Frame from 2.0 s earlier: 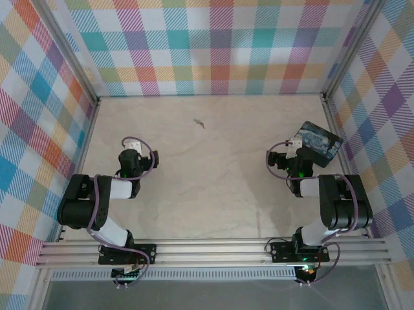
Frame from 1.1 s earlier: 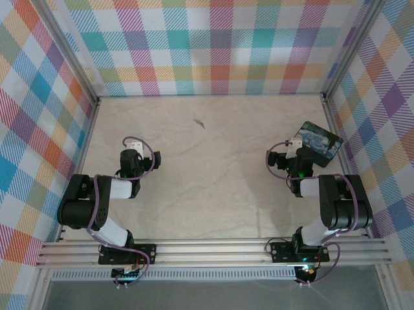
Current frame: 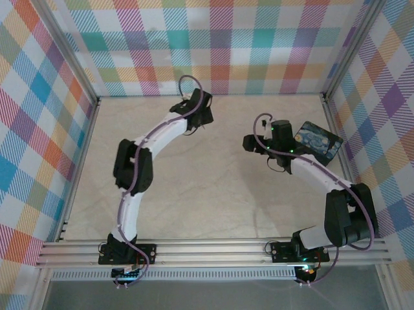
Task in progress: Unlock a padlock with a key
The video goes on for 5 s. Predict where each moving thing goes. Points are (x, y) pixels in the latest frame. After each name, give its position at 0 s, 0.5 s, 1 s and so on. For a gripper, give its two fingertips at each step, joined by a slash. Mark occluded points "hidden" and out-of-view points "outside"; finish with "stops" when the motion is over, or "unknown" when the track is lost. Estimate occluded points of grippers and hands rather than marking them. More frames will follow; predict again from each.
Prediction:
blue Starry Night tin box: (316, 144) (316, 144) (316, 144) (316, 145) (313, 144) (283, 153) (276, 156) (275, 156) (274, 156) (270, 152) (266, 148)
small dark metal padlock: hidden hidden hidden hidden hidden (294, 163) (293, 164) (293, 165) (292, 165) hidden (275, 163)
robot's left gripper: (189, 117)/(206, 114) (197, 123)/(206, 119) (193, 126)/(201, 122) (190, 123)/(203, 120) (191, 141)/(206, 140) (187, 136)/(203, 135) (187, 141)/(202, 141) (186, 142)/(202, 142) (188, 143)/(204, 143) (191, 138)/(207, 138) (194, 125)/(207, 121)
robot's right gripper: (247, 138)/(263, 139) (239, 150)/(254, 151) (239, 150)/(254, 151) (281, 119)/(301, 125) (305, 138)/(323, 145) (256, 147)/(272, 152) (258, 132)/(275, 139) (270, 147)/(287, 154) (278, 157)/(296, 165) (253, 158)/(267, 165) (240, 151)/(252, 157)

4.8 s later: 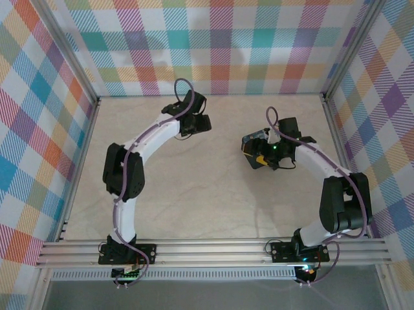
small metal keys on a ring: hidden hidden (200, 123) (201, 123) (202, 123) hidden hidden hidden (190, 158) (190, 160) (191, 163)
blue Starry Night tin box: (266, 148) (266, 148) (266, 148) (266, 148) (266, 148) (266, 148) (266, 148) (258, 150) (243, 153) (217, 156) (215, 155)
small dark metal padlock: (275, 163) (275, 163) (275, 163) (275, 163) (275, 163) (275, 163) (275, 163) (266, 167) (250, 170) (224, 173) (219, 173)
robot's left gripper: (191, 128)/(207, 125) (193, 127)/(205, 122) (199, 118)/(203, 114) (201, 122)/(203, 119) (201, 120)/(201, 120) (196, 128)/(196, 128) (189, 138)/(189, 138) (191, 153)/(191, 153) (191, 152)/(191, 152) (190, 153)/(190, 153) (192, 157)/(192, 157)
robot's right gripper: (244, 150)/(257, 157) (227, 136)/(237, 140) (221, 136)/(230, 139) (221, 138)/(230, 140) (222, 138)/(231, 141) (232, 137)/(243, 140) (275, 128)/(290, 134) (274, 135)/(288, 140) (253, 145)/(263, 150) (233, 145)/(240, 150) (230, 150)/(238, 157)

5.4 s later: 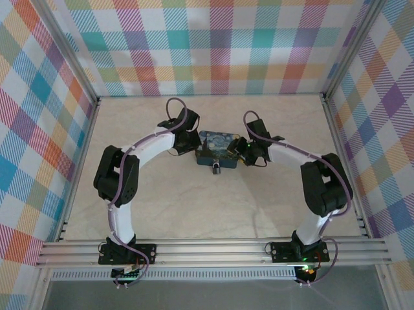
small metal keys on a ring: (193, 154) (191, 148) hidden (209, 154) (210, 154) (212, 155) (213, 155) (213, 154) (213, 154) stops
robot's left gripper: (196, 145)/(196, 145) (191, 140)/(191, 140) (185, 138)/(185, 138) (203, 146)/(203, 146) (210, 148)/(210, 148) (212, 151)/(212, 151) (213, 152)/(213, 152) (215, 149)/(215, 149) (212, 149)/(215, 148) (201, 150)/(210, 148) (203, 151)/(208, 148)
robot's right gripper: (229, 148)/(238, 156) (226, 139)/(237, 146) (223, 136)/(233, 140) (210, 153)/(215, 154) (210, 152)/(215, 149) (210, 156)/(213, 152) (211, 157)/(213, 154) (212, 155)/(212, 154) (212, 155)/(212, 154) (212, 155)/(212, 155) (210, 151)/(210, 151)

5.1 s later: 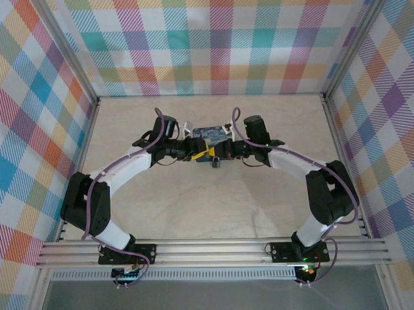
small metal keys on a ring: (210, 152) (208, 150) (206, 149) (205, 149) (205, 150) (204, 151) (204, 152) (205, 152) (204, 154) (204, 155) (204, 161)
robot's left gripper: (204, 150)/(209, 148) (203, 149)/(208, 147) (201, 148)/(204, 145) (202, 147)/(204, 145) (203, 146)/(203, 146) (200, 148)/(200, 148) (200, 151)/(200, 150) (202, 150)/(202, 150) stops
robot's right gripper: (210, 151)/(210, 151) (208, 149)/(208, 149) (207, 144)/(207, 144) (206, 144)/(206, 144) (206, 144)/(206, 144) (209, 148)/(212, 150) (211, 158)/(217, 152) (212, 156)/(218, 147) (205, 153)/(209, 146) (205, 150)/(207, 146) (205, 151)/(205, 151)

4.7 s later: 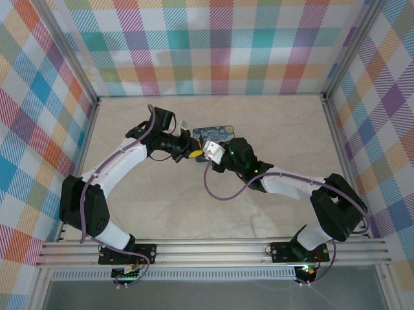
small metal keys on a ring: (204, 154) (204, 165) (206, 172) (209, 176) (206, 175) (206, 174) (203, 165) (203, 164) (204, 162) stops
robot's left gripper: (203, 150)/(203, 150) (198, 151)/(203, 148) (199, 153)/(203, 153) (206, 161)/(208, 162) (210, 165)/(211, 165) (206, 160)/(206, 160) (204, 156)/(204, 156) (205, 156)/(205, 156) (205, 152)/(205, 152) stops
robot's right gripper: (205, 149)/(205, 148) (206, 158)/(206, 158) (208, 172)/(208, 171) (208, 174)/(208, 174) (207, 173)/(207, 173) (214, 173)/(217, 168) (204, 171)/(210, 160) (204, 164)/(209, 155) (205, 165)/(210, 158) (206, 161)/(210, 154) (206, 160)/(209, 156)

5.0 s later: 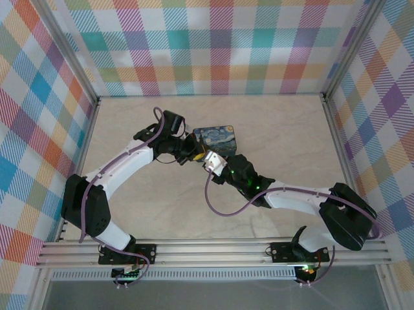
small metal keys on a ring: (205, 160) (205, 160) hidden (222, 169) (224, 169) (227, 170) (226, 167) (225, 165) (223, 165) (223, 166) (225, 168)
robot's left gripper: (205, 152)/(205, 152) (205, 152)/(205, 152) (200, 157)/(208, 151) (189, 151)/(198, 146) (193, 160)/(202, 155) (206, 160)/(215, 156) (219, 156)/(224, 155) (220, 158)/(223, 158) stops
robot's right gripper: (206, 160)/(209, 156) (207, 158)/(208, 157) (210, 159)/(210, 158) (223, 162)/(223, 162) (223, 166)/(223, 166) (230, 167)/(230, 167) (225, 163)/(225, 163) (224, 161)/(224, 161) (222, 160)/(222, 160) (224, 163)/(225, 161) (224, 158)/(225, 156)

